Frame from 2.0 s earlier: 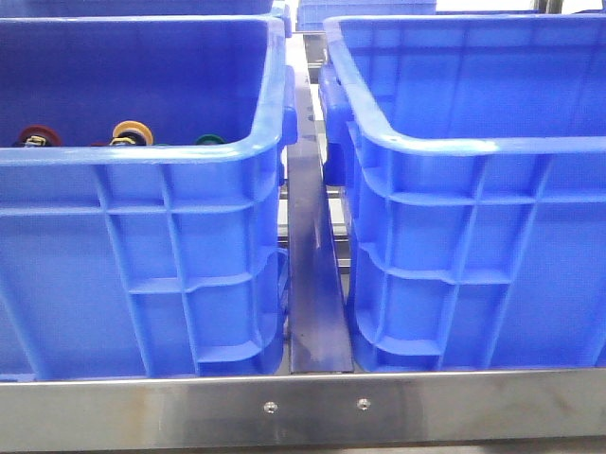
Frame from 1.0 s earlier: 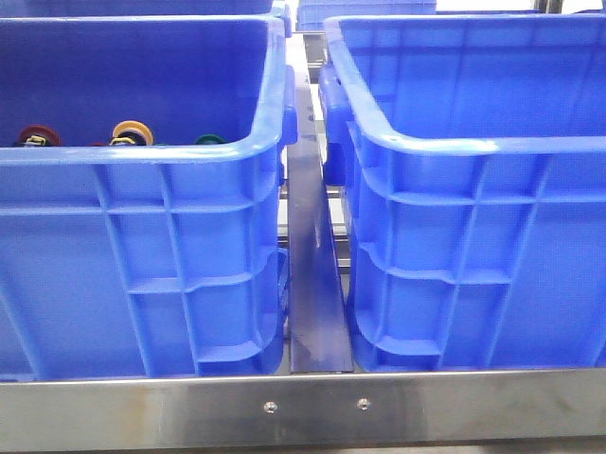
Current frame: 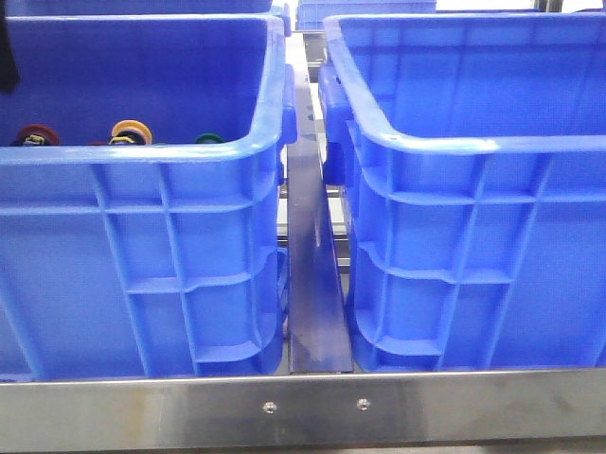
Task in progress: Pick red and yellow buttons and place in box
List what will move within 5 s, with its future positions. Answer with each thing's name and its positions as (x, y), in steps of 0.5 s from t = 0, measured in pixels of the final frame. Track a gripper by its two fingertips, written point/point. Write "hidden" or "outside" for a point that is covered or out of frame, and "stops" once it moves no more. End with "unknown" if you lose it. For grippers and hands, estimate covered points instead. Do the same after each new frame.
red mushroom push button: (35, 145) (35, 145) (35, 147) (22, 88) (95, 48) (225, 35) (288, 40) stops
left gripper: (0, 99)/(11, 91) (0, 165)/(61, 159) (14, 165)/(42, 161) (2, 102)/(26, 95) (81, 58)/(111, 46) (212, 44)/(239, 32) (275, 50)/(297, 40) stops

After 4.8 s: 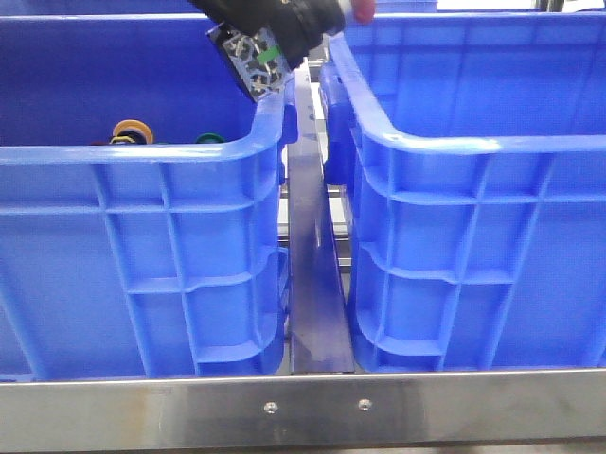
red mushroom push button: (287, 41) (287, 41) (287, 41) (306, 29) (379, 6) (490, 37) (507, 104) (498, 138) stops
left gripper: (274, 50)/(295, 41) (274, 50)/(295, 41) (274, 50)/(295, 41) (259, 45)/(285, 38) (229, 37)/(264, 33) (228, 39)/(262, 35) (230, 38)/(264, 33) (231, 38)/(265, 32) (231, 38)/(265, 32) (231, 38)/(265, 32) (192, 25)/(229, 18)
right gripper: outside outside outside (357, 34)/(356, 0) outside (519, 21)/(561, 28) (505, 76)/(540, 81) (488, 124)/(530, 124) (494, 92)/(561, 90) (532, 26)/(601, 9) outside

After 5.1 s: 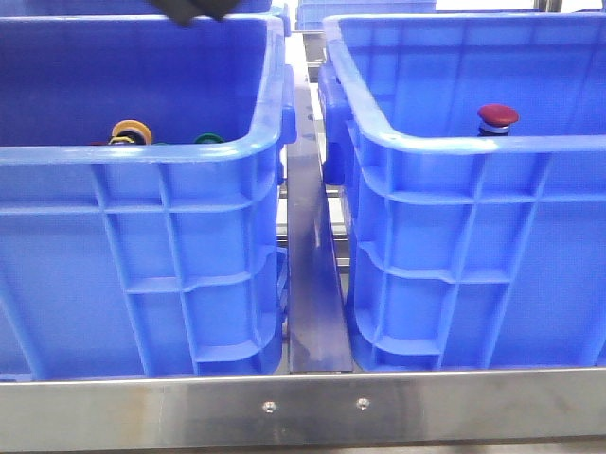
yellow mushroom push button: (129, 142) (129, 142) (129, 142) (133, 144) (136, 146) (186, 105) (235, 64) (284, 23) stops
left gripper: (184, 23)/(222, 15) (19, 55)/(106, 35) (53, 129)/(136, 118) (85, 144)/(141, 136) (116, 159)/(145, 154) (170, 117)/(199, 111) (224, 76)/(254, 68) (278, 34)/(309, 26) stops
right gripper: outside outside outside outside outside outside outside outside (586, 40)/(597, 0) (425, 38)/(431, 0) (361, 11)/(362, 0)

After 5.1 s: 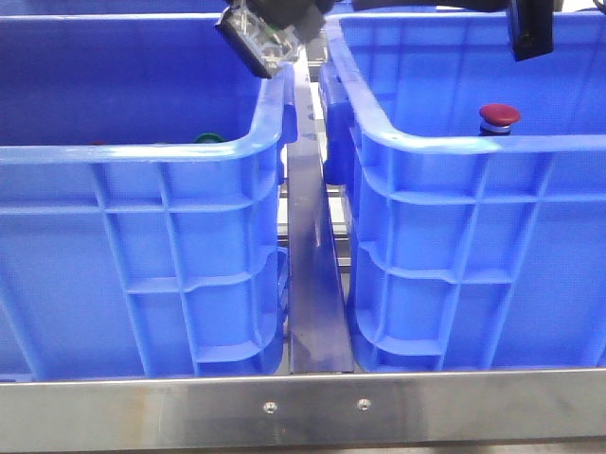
yellow mushroom push button: (283, 25) (284, 5) (399, 43) (513, 81) (603, 114) (593, 129) (584, 135) stops
left gripper: (277, 36)/(308, 27) (267, 30)/(305, 16) (265, 30)/(304, 16) (264, 29)/(302, 16) (262, 28)/(301, 16) (262, 28)/(301, 16) (262, 28)/(301, 15) (183, 16)/(222, 26) (104, 5)/(144, 36) outside outside
right gripper: (353, 5)/(353, 0) (355, 0)/(355, 0) outside outside outside (577, 109)/(604, 112) (574, 80)/(604, 81) outside outside outside outside

